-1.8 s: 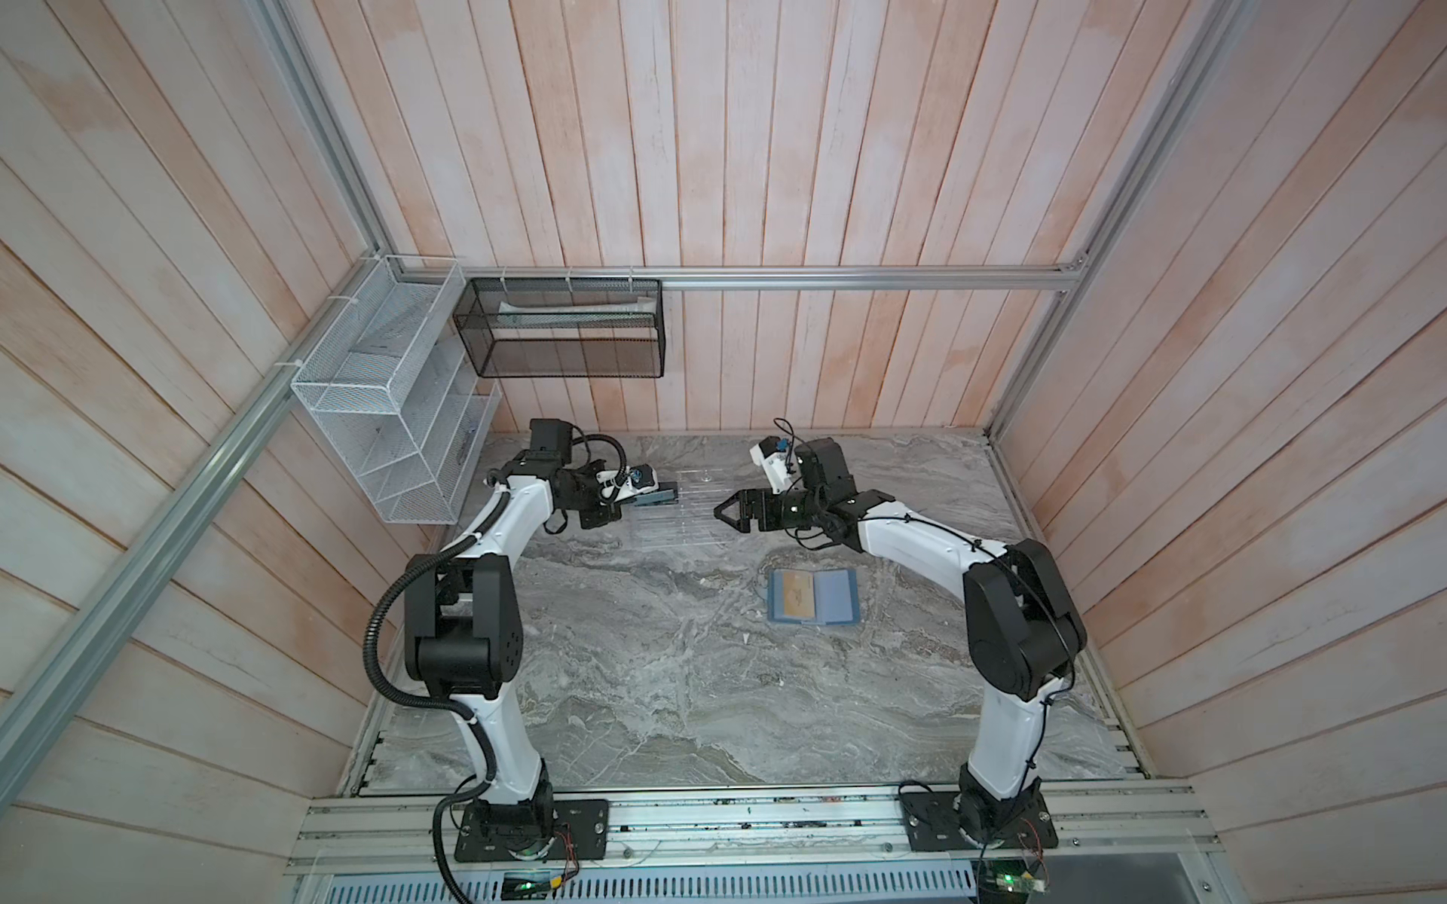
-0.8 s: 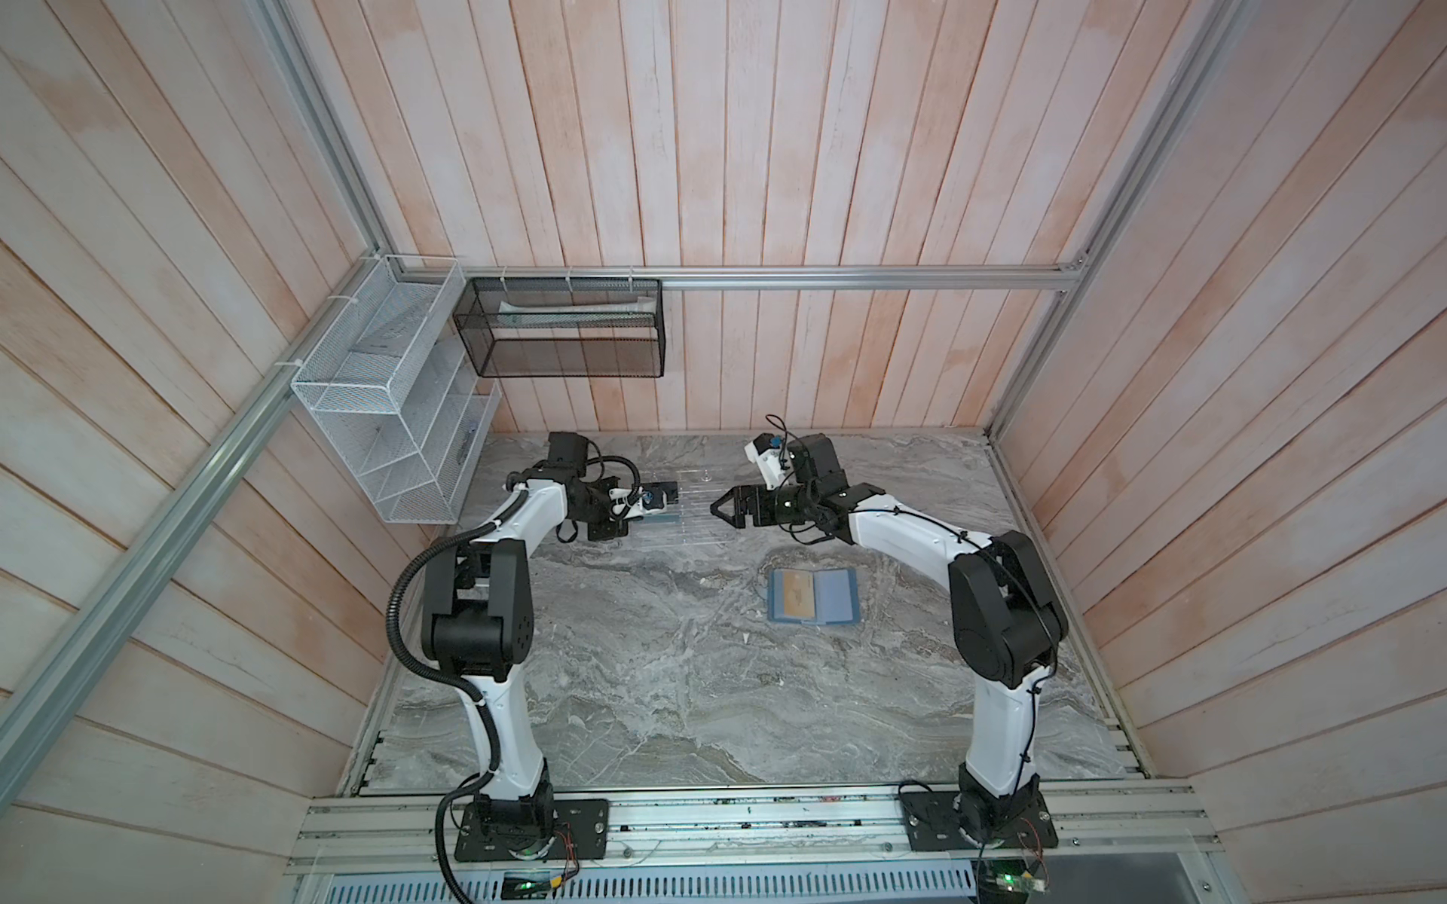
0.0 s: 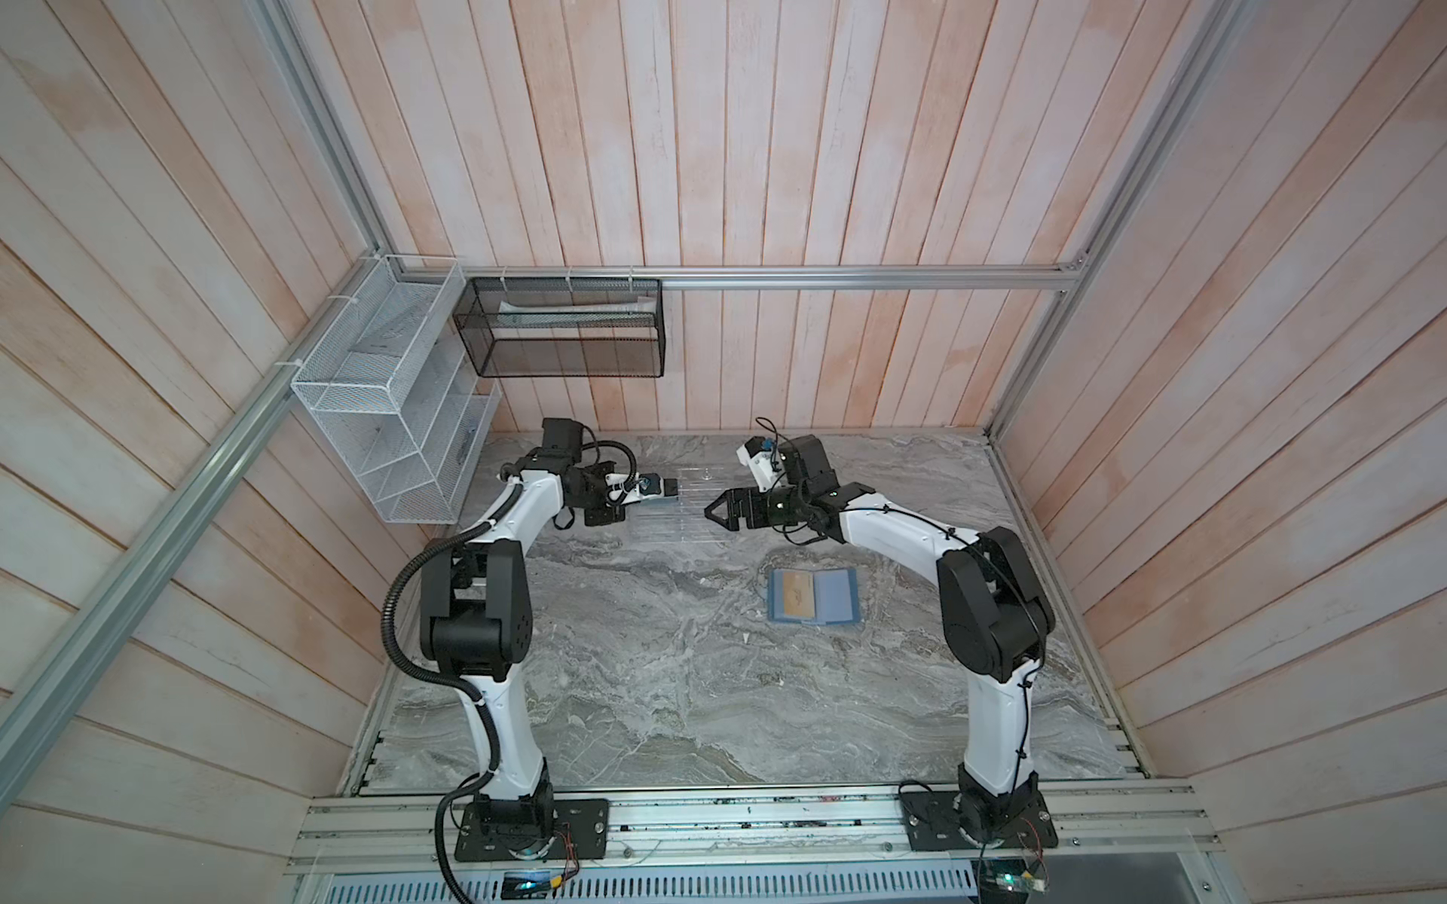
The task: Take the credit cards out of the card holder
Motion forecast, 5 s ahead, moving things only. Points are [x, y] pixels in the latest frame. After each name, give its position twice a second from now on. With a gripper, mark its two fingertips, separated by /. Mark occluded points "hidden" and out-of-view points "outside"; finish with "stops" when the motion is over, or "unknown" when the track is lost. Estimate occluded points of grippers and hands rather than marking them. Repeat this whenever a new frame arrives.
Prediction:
robot's left gripper: [638, 500]/[638, 501] [637, 504]/[637, 505] [642, 509]/[642, 510] [642, 511]/[642, 513] [642, 514]/[642, 516] [640, 512]/[640, 515] [638, 509]/[638, 511] [636, 506]/[637, 512] [637, 497]/[639, 520] [628, 461]/[645, 511] [613, 464]/[659, 476]

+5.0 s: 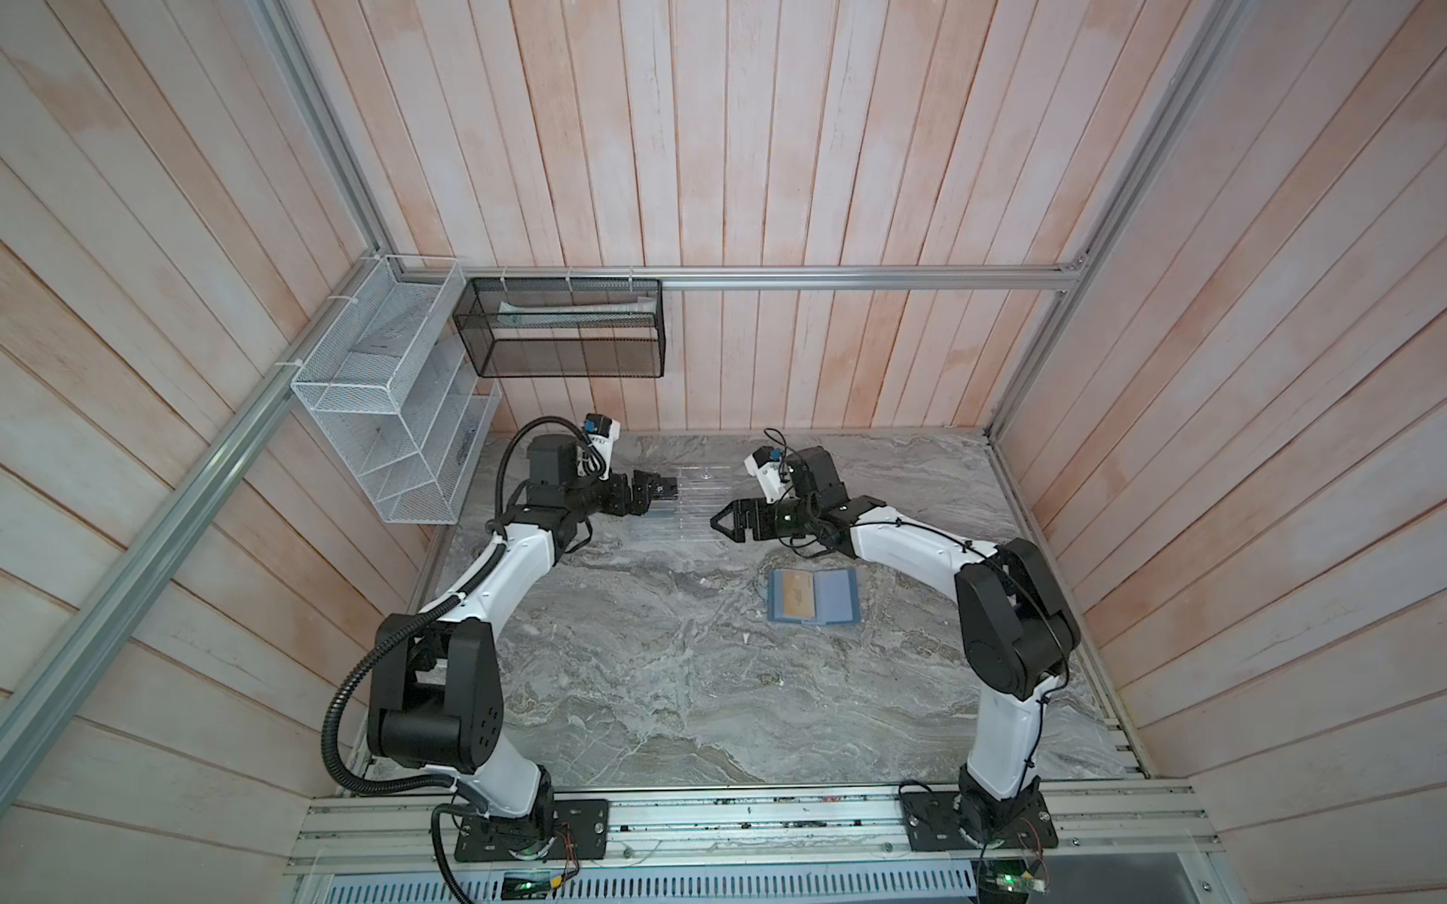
robot's left gripper: [613, 472]/[659, 479] [636, 530]/[665, 502] [647, 516]/[670, 484] [649, 500]/[674, 470] [649, 494]/[677, 467] [597, 492]/[632, 466] [612, 493]/[641, 468] [622, 484]/[646, 461] [626, 499]/[650, 476] [623, 505]/[649, 481] [611, 504]/[645, 484]
robot's right gripper: [711, 522]/[746, 519] [715, 522]/[751, 518] [712, 512]/[748, 508] [713, 512]/[748, 507] [714, 516]/[749, 512] [713, 501]/[748, 501] [709, 494]/[742, 496] [701, 490]/[731, 493] [698, 491]/[728, 494] [697, 509]/[728, 513] [705, 515]/[737, 518]

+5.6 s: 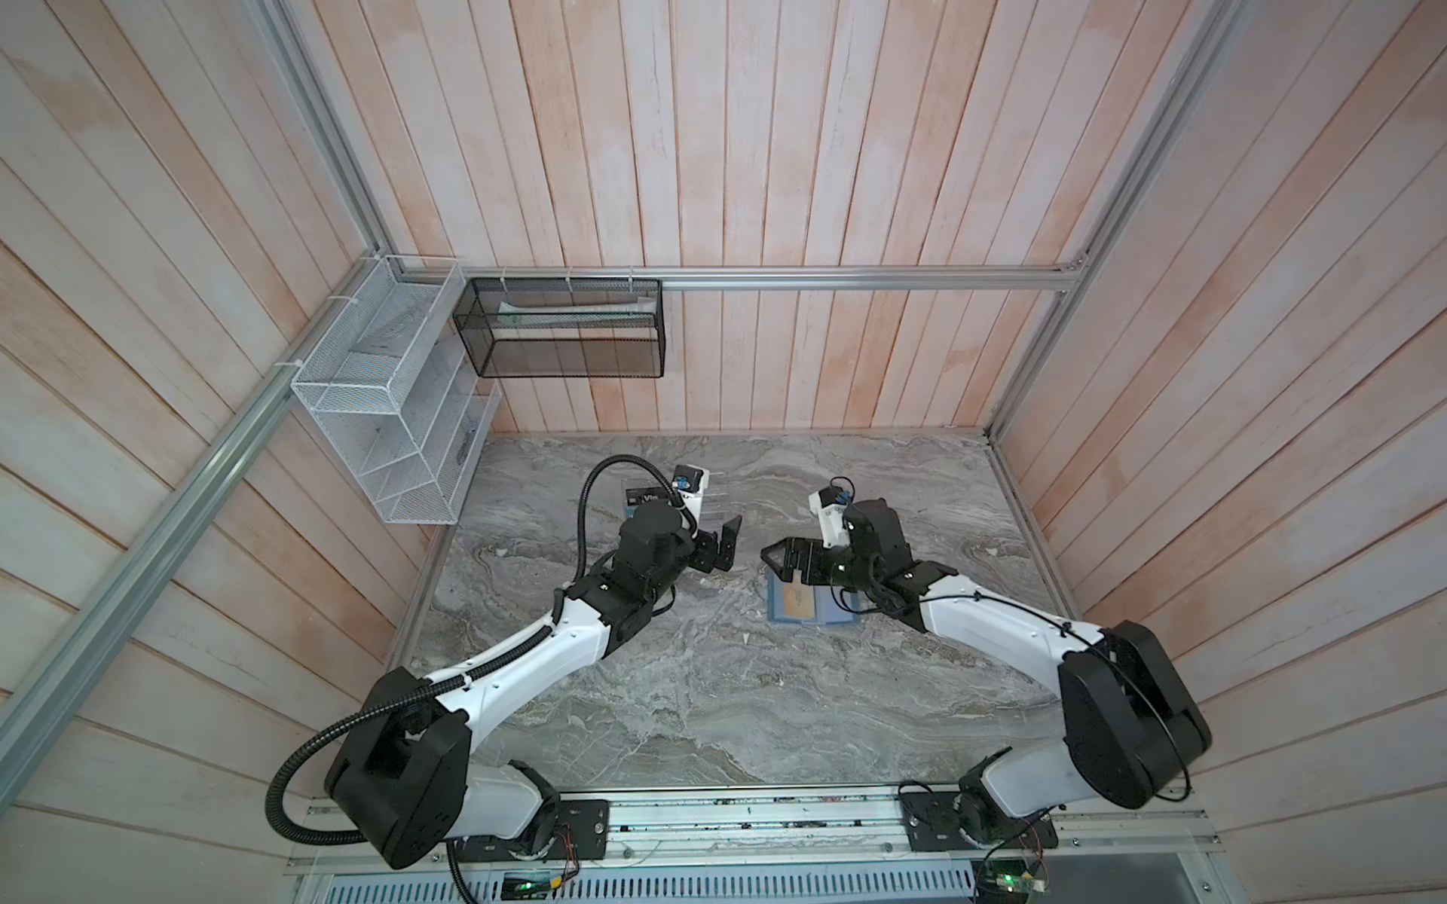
gold credit card: [796, 594] [796, 594] [796, 594] [796, 594] [796, 594] [796, 594] [798, 594] [807, 592] [817, 593] [828, 594] [833, 594]
robot's left gripper: [683, 501]/[738, 519] [714, 509]/[765, 529] [766, 554]/[805, 547] [784, 586]/[813, 560] [782, 596]/[812, 569] [782, 595]/[813, 570] [781, 595]/[812, 570] [785, 595]/[815, 569] [787, 596]/[816, 567] [793, 596]/[821, 566] [799, 590]/[825, 559]
robot's right gripper: [764, 552]/[802, 555] [813, 575]/[850, 588] [812, 574]/[844, 587] [815, 592]/[845, 606] [815, 593]/[844, 606] [815, 593]/[845, 606] [816, 594]/[845, 607] [817, 594]/[846, 607] [817, 594]/[846, 607] [818, 595]/[846, 608] [827, 599]/[857, 613]

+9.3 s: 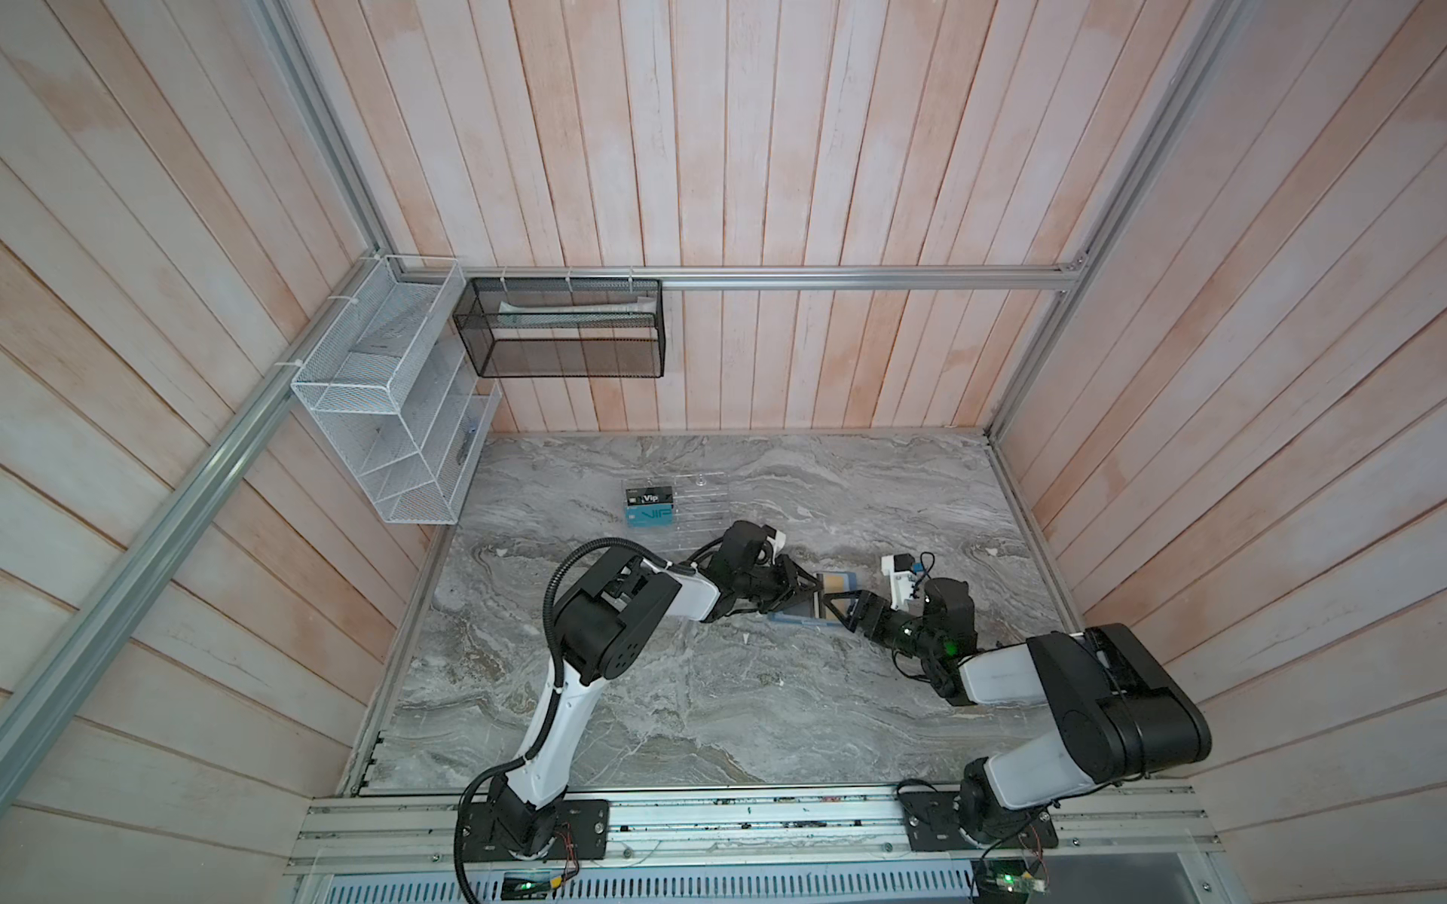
gold credit card: [834, 594] [833, 594] [830, 594] [816, 593] [792, 585] [774, 581] [756, 578] [739, 570] [726, 562] stops
robot's left gripper: [815, 593]/[821, 587] [817, 593]/[818, 592] [816, 593]/[817, 593] [801, 589]/[802, 589] [777, 569]/[778, 569] [734, 526]/[734, 525] [706, 544]/[707, 543] stops
robot's right gripper: [826, 598]/[848, 611] [825, 598]/[848, 611] [825, 598]/[847, 610] [824, 597]/[846, 610] [823, 584]/[854, 591] [791, 571]/[831, 560] [752, 571]/[782, 552] [733, 562]/[756, 542] [722, 563]/[736, 549] [720, 565]/[729, 555] [719, 555]/[724, 550]

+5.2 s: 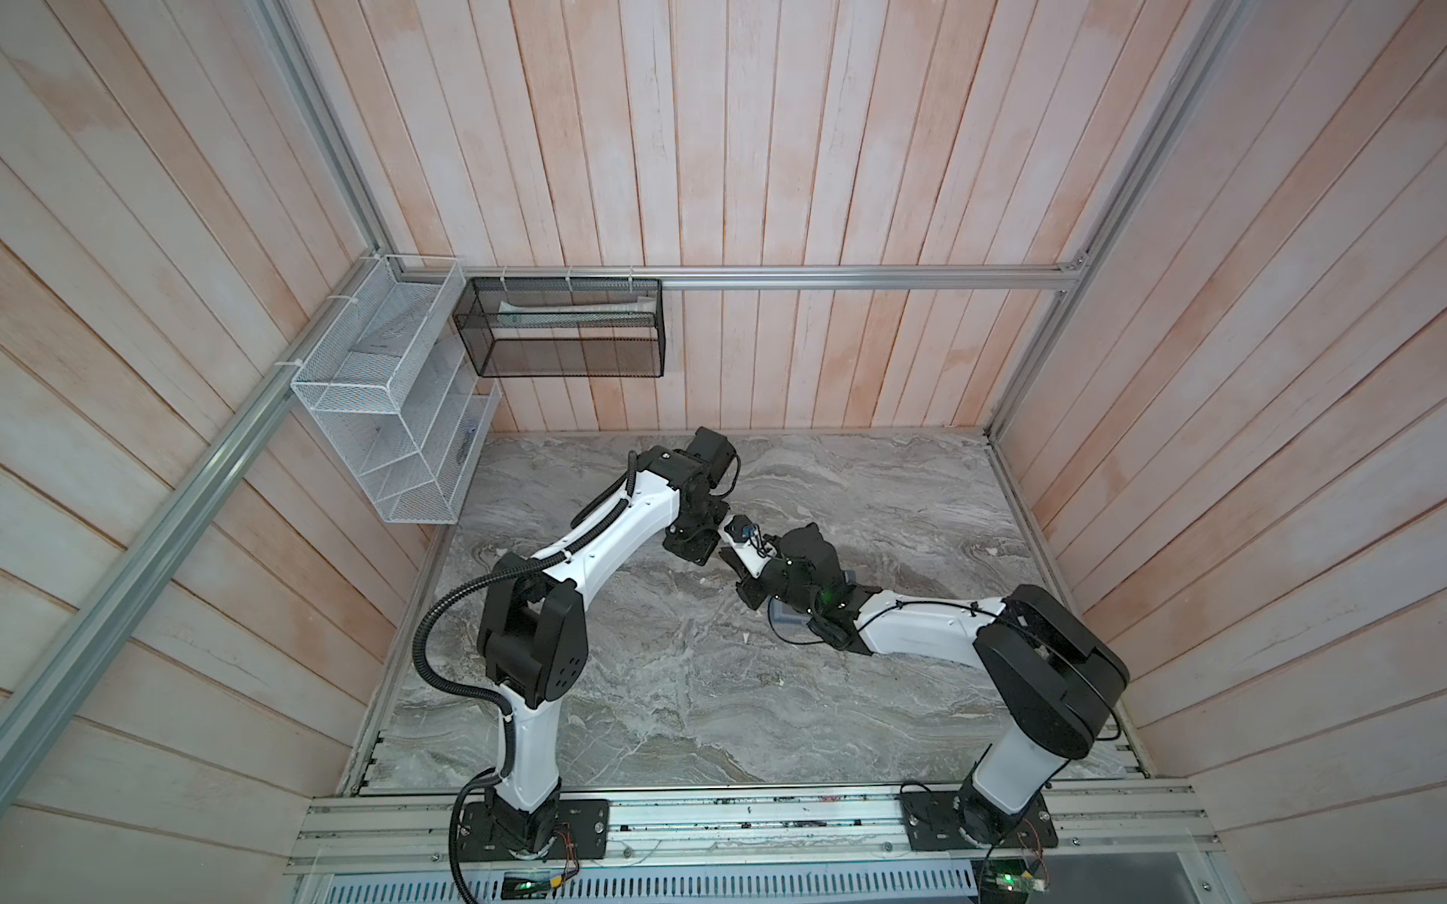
gold credit card: [721, 551] [721, 551] [724, 553] [731, 551] [738, 550] [741, 543] [739, 540] [735, 559] [736, 572] stops
robot's left gripper: [709, 549]/[709, 548] [708, 548]/[710, 545] [680, 564]/[703, 521] [616, 533]/[665, 501] [599, 463]/[660, 471] [629, 488]/[684, 513] [675, 525]/[711, 574] [699, 517]/[723, 570] [708, 539]/[724, 581] [713, 543]/[723, 569] [715, 552]/[720, 566]
robot's right gripper: [720, 554]/[722, 551] [720, 553]/[721, 552] [721, 554]/[721, 553] [730, 555]/[731, 554] [741, 555]/[741, 554] [750, 536]/[751, 535] [742, 533]/[743, 532] [735, 546]/[736, 545] [736, 562]/[736, 561] stops

